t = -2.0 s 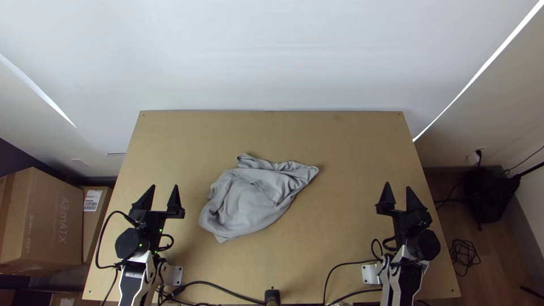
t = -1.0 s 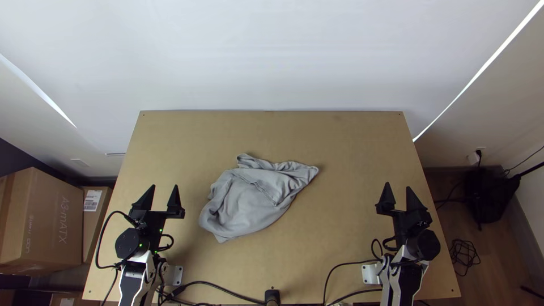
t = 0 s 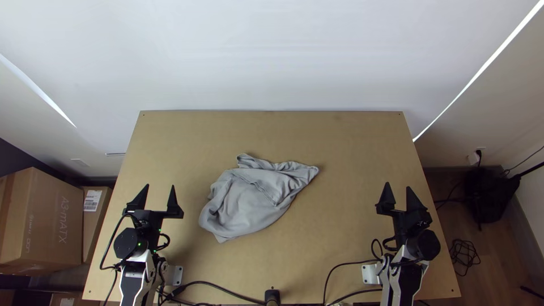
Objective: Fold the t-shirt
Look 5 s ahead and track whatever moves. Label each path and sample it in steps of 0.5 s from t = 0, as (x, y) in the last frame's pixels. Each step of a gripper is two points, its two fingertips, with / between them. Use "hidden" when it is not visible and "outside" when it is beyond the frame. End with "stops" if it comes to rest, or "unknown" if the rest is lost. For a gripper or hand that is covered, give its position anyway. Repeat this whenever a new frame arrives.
grey t-shirt: (253, 196) (253, 196) (253, 196) (253, 196) (253, 196) (253, 196) (254, 195) (253, 185) (236, 158) (212, 168) (185, 172)
robot's left gripper: (151, 184)/(178, 187) (154, 185)/(182, 192) (176, 176)/(200, 193) (199, 168)/(219, 186) (219, 177)/(236, 193) (220, 179)/(238, 194) (215, 164)/(235, 177) (200, 120)/(227, 131) (148, 79)/(180, 81) (96, 89)/(129, 84) (41, 123)/(74, 109)
robot's right gripper: (386, 181)/(408, 186) (386, 181)/(408, 186) (386, 181)/(408, 186) (386, 181)/(408, 186) (381, 181)/(404, 185) (381, 181)/(403, 185) (384, 181)/(406, 186) (393, 176)/(418, 179) (364, 168)/(386, 165) (325, 172)/(345, 162) (279, 188)/(297, 175)

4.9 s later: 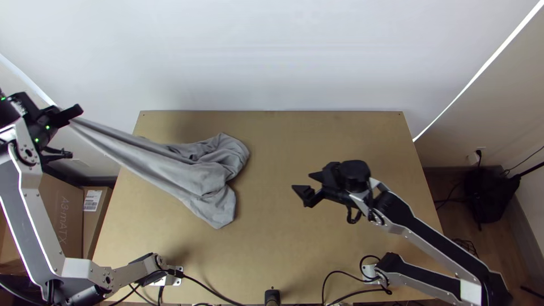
grey t-shirt: (185, 172) (181, 175) (181, 176) (181, 177) (193, 169) (219, 152) (228, 165) (234, 168) (234, 156) (259, 108) (289, 81)
robot's left gripper: (46, 116)/(79, 103) (44, 139)/(78, 125) (49, 140)/(83, 126) (53, 139)/(86, 126) (56, 134)/(89, 120) (103, 93)/(133, 85) (142, 136)/(167, 129) (137, 161)/(161, 153) (129, 124)/(155, 117) (105, 50)/(105, 50) (9, 19)/(9, 19)
robot's right gripper: (289, 187)/(308, 174) (243, 191)/(262, 183) (223, 200)/(242, 195) (216, 198)/(235, 195) (233, 174)/(252, 176) (306, 126)/(320, 133) (271, 160)/(288, 162) (250, 191)/(268, 189) (318, 121)/(333, 127) (380, 56)/(396, 62) (531, 9)/(536, 10)

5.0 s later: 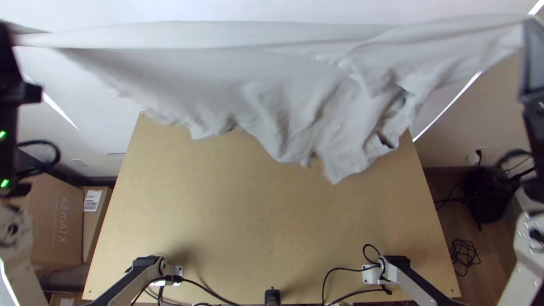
grey t-shirt: (289, 81) (276, 156) (267, 218) (275, 221) (271, 209) (268, 187) stops
robot's left gripper: (9, 19)/(9, 19) outside (131, 144)/(131, 144) (177, 156)/(177, 156) (180, 134)/(197, 132) (193, 114)/(195, 113) (176, 103)/(195, 98) (150, 100)/(171, 93) (133, 118)/(156, 112) (132, 123)/(155, 117) (134, 127)/(157, 119)
robot's right gripper: (531, 9)/(536, 10) outside (391, 121)/(405, 123) (343, 132)/(358, 138) (326, 122)/(341, 129) (322, 105)/(336, 112) (337, 101)/(351, 110) (372, 106)/(388, 121) (366, 174)/(386, 187) (344, 217)/(364, 227) (336, 221)/(356, 229)

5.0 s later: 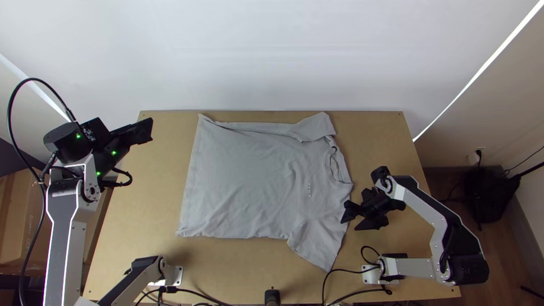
grey t-shirt: (268, 184) (268, 184) (268, 184) (268, 184) (269, 183) (272, 172) (267, 139) (274, 105) (283, 123) (282, 183) (275, 217)
robot's left gripper: (134, 127)/(157, 119) (142, 142)/(166, 139) (159, 207)/(177, 220) (166, 227)/(180, 243) (179, 228)/(191, 243) (178, 197)/(195, 208) (164, 125)/(164, 125) (127, 63)/(127, 63) outside/(30, 36) outside/(6, 96) (141, 155)/(168, 156)
robot's right gripper: (336, 221)/(356, 229) (330, 212)/(348, 216) (332, 212)/(351, 216) (332, 210)/(351, 215) (333, 210)/(352, 215) (350, 196)/(368, 204) (367, 133)/(387, 139) (405, 51)/(431, 58) (530, 53)/outside outside (355, 150)/(373, 153)

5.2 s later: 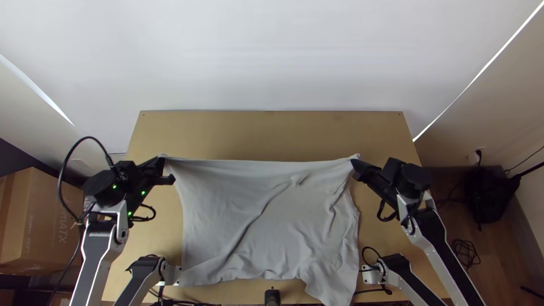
grey t-shirt: (272, 223) (272, 218) (274, 194) (274, 179) (274, 181) (274, 185) stops
robot's left gripper: (154, 156)/(179, 156) (184, 147)/(187, 147) (187, 126)/(203, 125) (197, 115)/(197, 115) (196, 120)/(196, 120) (196, 140)/(196, 140) (197, 148)/(197, 148) (185, 160)/(203, 158) (172, 163)/(193, 163) (169, 165)/(190, 165) (174, 203)/(193, 211)
robot's right gripper: (343, 156)/(360, 159) (334, 142)/(351, 149) (331, 123)/(346, 130) (328, 111)/(343, 118) (329, 117)/(345, 125) (332, 126)/(349, 134) (334, 143)/(351, 152) (342, 151)/(359, 160) (349, 190)/(369, 200) (345, 210)/(365, 218) (338, 214)/(356, 221)

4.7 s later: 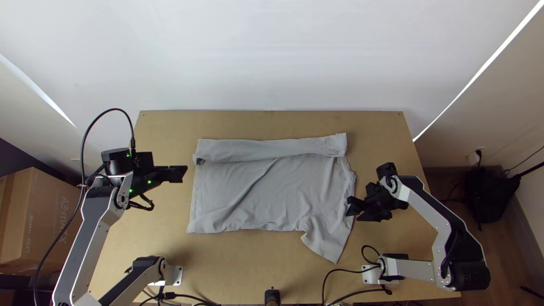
grey t-shirt: (274, 187) (274, 187) (274, 187) (274, 187) (276, 185) (276, 179) (275, 168) (276, 160) stops
robot's left gripper: (169, 168)/(190, 168) (168, 217)/(186, 230) (178, 226)/(192, 242) (189, 221)/(202, 236) (180, 218)/(194, 231) (186, 209)/(186, 209) (182, 168)/(196, 177) (190, 141)/(205, 150) (195, 139)/(210, 146) (187, 141)/(201, 143) (188, 155)/(201, 154)
robot's right gripper: (341, 213)/(361, 220) (337, 215)/(356, 221) (335, 218)/(354, 224) (337, 217)/(356, 224) (347, 208)/(365, 217) (352, 186)/(370, 195) (348, 166)/(365, 176) (343, 138)/(359, 147) (337, 130)/(352, 140) (351, 122)/(367, 133) (357, 117)/(365, 134)

